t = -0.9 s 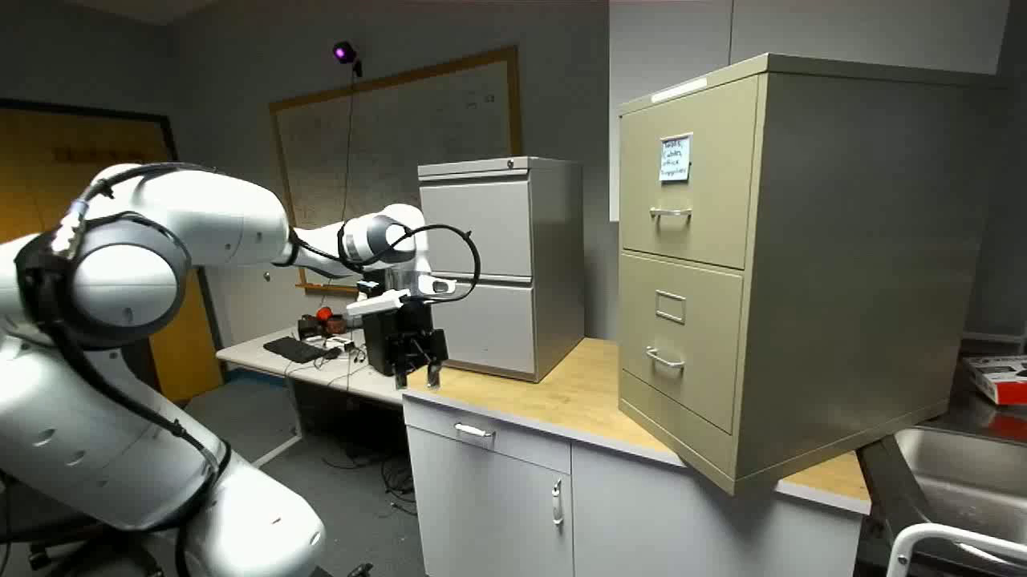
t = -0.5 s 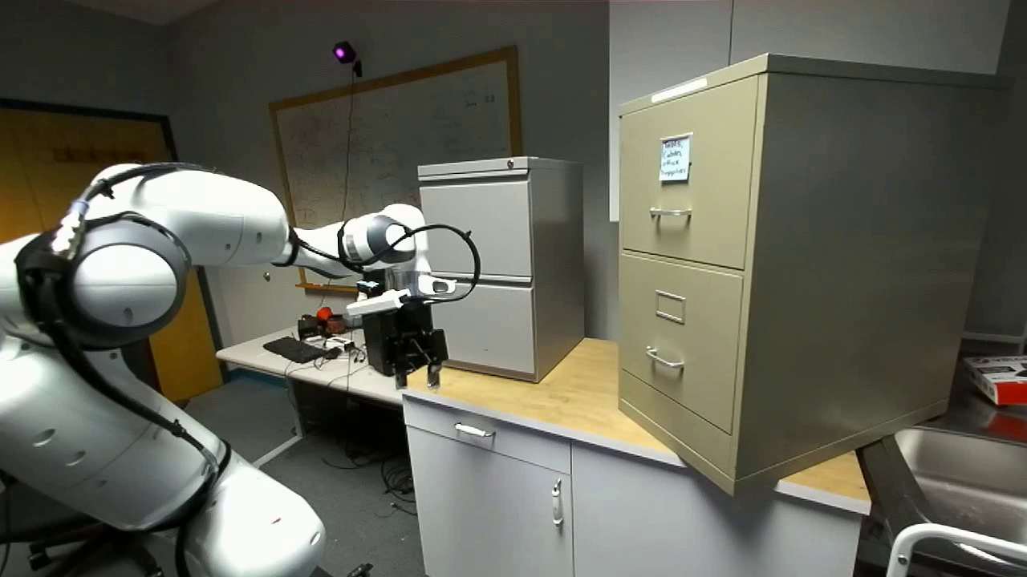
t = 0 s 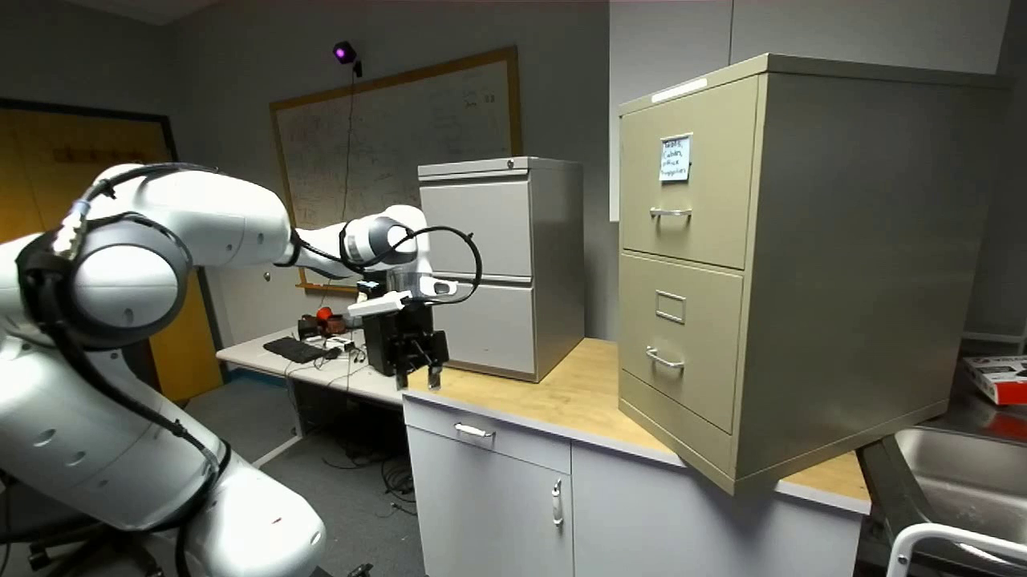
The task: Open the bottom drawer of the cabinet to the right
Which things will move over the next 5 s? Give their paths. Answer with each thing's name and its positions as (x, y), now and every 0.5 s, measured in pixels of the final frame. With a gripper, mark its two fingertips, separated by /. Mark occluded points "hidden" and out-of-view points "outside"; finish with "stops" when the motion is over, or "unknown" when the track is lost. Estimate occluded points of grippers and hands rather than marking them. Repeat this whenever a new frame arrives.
gripper: (434, 386)/(404, 386) (481, 381)/(453, 374) (559, 368)/(532, 352) (605, 336)/(579, 310) (635, 349)/(619, 314) (660, 367)/(651, 328) (657, 386)/(651, 348) (662, 376)/(661, 358) (667, 373)/(667, 365) stops

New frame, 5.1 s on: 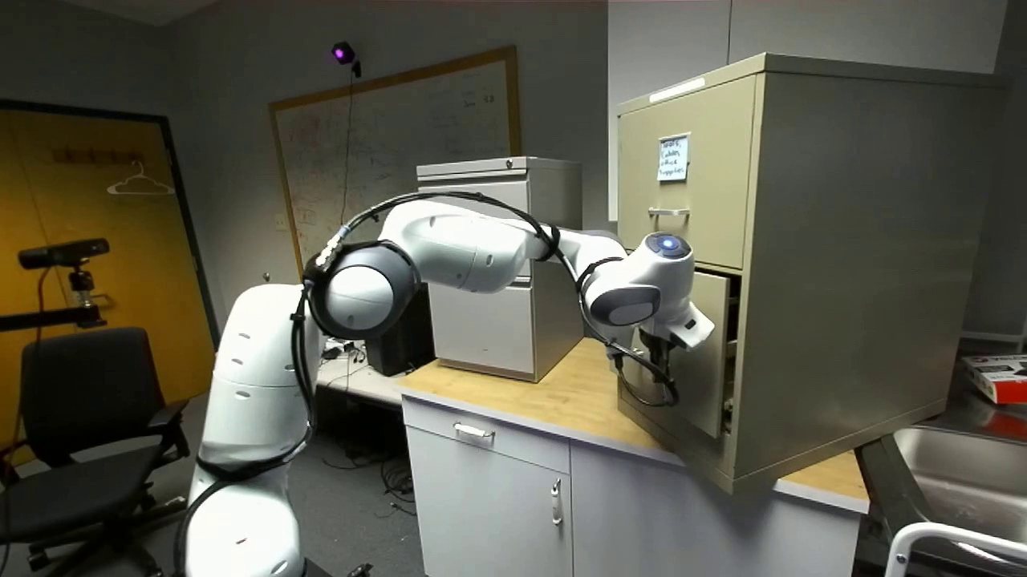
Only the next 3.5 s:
beige filing cabinet bottom drawer: (674, 346) (662, 354) (647, 361) (632, 368) (617, 372) stops
gripper: (656, 378)/(655, 371) (629, 386)/(628, 379) (593, 396)/(592, 388) (545, 409)/(544, 401) (518, 433)/(514, 410) (527, 442)/(516, 408) (529, 432)/(515, 404) (525, 347)/(509, 324)

